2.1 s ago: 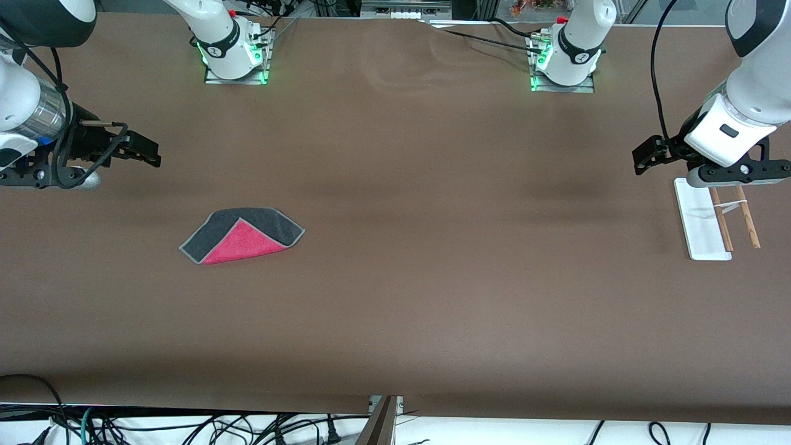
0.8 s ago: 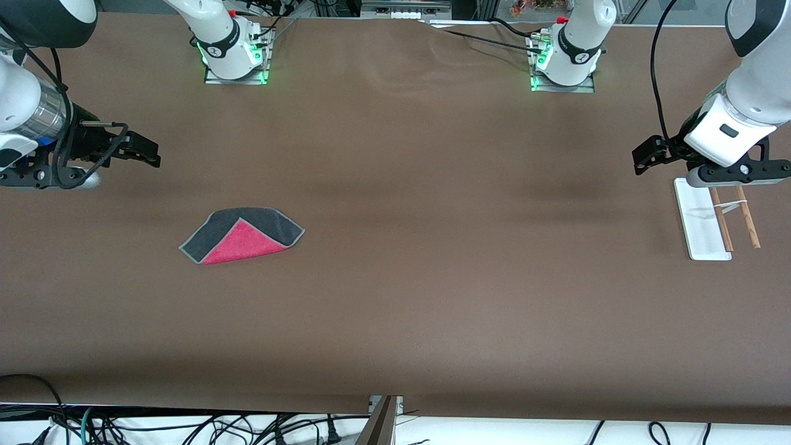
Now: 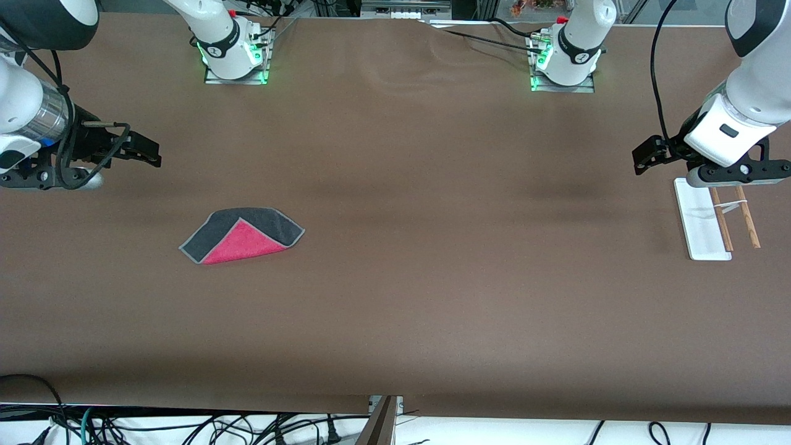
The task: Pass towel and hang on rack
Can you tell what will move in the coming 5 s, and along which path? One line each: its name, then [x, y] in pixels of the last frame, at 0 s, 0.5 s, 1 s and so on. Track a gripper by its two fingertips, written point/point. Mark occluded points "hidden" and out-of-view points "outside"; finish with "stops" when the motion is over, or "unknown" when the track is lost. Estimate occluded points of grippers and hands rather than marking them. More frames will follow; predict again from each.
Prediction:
grey and pink towel: [242, 235] [242, 235] [242, 235] [242, 235] [241, 235] [240, 236] [242, 236] [251, 234] [296, 228] [373, 202] [433, 196]
robot's left gripper: [638, 170]/[685, 167] [638, 170]/[685, 167] [637, 170]/[685, 167] [637, 170]/[685, 167] [637, 170]/[685, 167] [637, 170]/[685, 167] [637, 170]/[685, 167] [637, 170]/[685, 167] [635, 170]/[682, 168] [628, 174]/[676, 173] [565, 169]/[605, 176]
robot's right gripper: [111, 163]/[157, 163] [113, 174]/[158, 173] [149, 225]/[186, 224] [160, 242]/[193, 240] [168, 246]/[196, 244] [179, 247]/[193, 246] [194, 246]/[195, 246] [213, 237]/[214, 237] [282, 209]/[283, 209] [358, 179]/[359, 180] [437, 163]/[437, 164]

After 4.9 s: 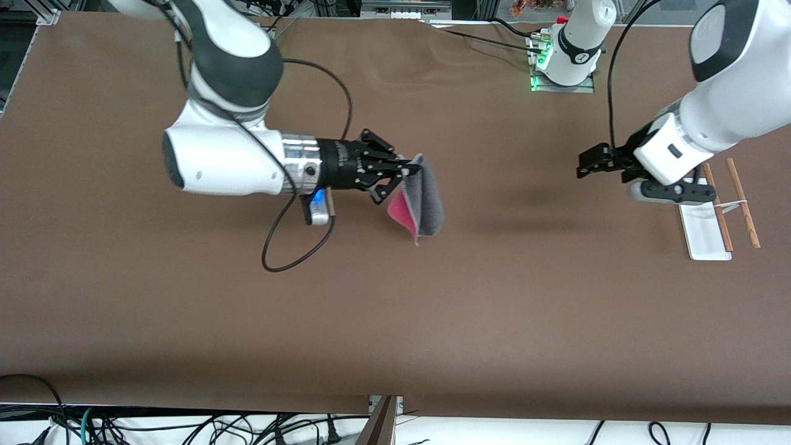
grey and pink towel: [418, 201] [471, 182] [483, 184] [477, 188] [476, 187] [475, 186] [474, 185] [473, 183] [474, 183] [462, 205] [483, 220]
robot's left gripper: [582, 172]/[623, 176] [541, 159]/[579, 175] [533, 175]/[555, 206] [533, 192]/[542, 230] [515, 210]/[520, 251] [496, 208]/[498, 248] [480, 194]/[479, 232] [471, 203]/[471, 214] [472, 209]/[472, 209] [473, 209]/[473, 210] [489, 215]/[489, 215]
robot's right gripper: [415, 168]/[415, 169] [471, 156]/[471, 157] [486, 152]/[486, 153] [485, 155]/[485, 155] [485, 155]/[485, 155] [485, 154]/[485, 155] [485, 154]/[485, 155] [485, 154]/[486, 155] [485, 155]/[485, 156] [469, 159]/[470, 183] [401, 166]/[404, 217]

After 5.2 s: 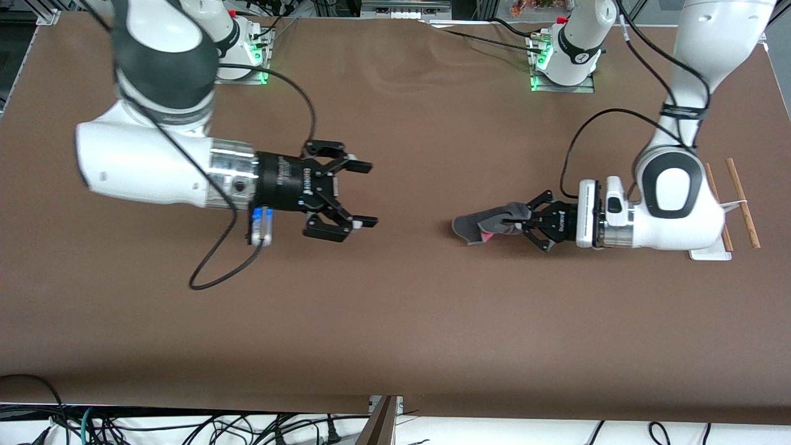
grey and pink towel: [491, 224] [555, 215] [638, 215] [707, 212] [719, 200] [725, 197] [728, 195] [717, 197] stops
robot's left gripper: [502, 219]/[502, 220] [565, 212]/[565, 213] [674, 205]/[674, 206] [742, 186]/[742, 186] [774, 177]/[775, 177] [781, 190]/[781, 191] [775, 195]/[776, 196] [776, 189]/[790, 208] outside outside [729, 190]/[772, 207]
robot's right gripper: [374, 171]/[379, 220] [301, 156]/[318, 192] [226, 146]/[252, 167] [143, 146]/[183, 153] [103, 166]/[150, 167] [102, 162]/[149, 163] [92, 156]/[138, 158] [65, 155]/[114, 158] stops

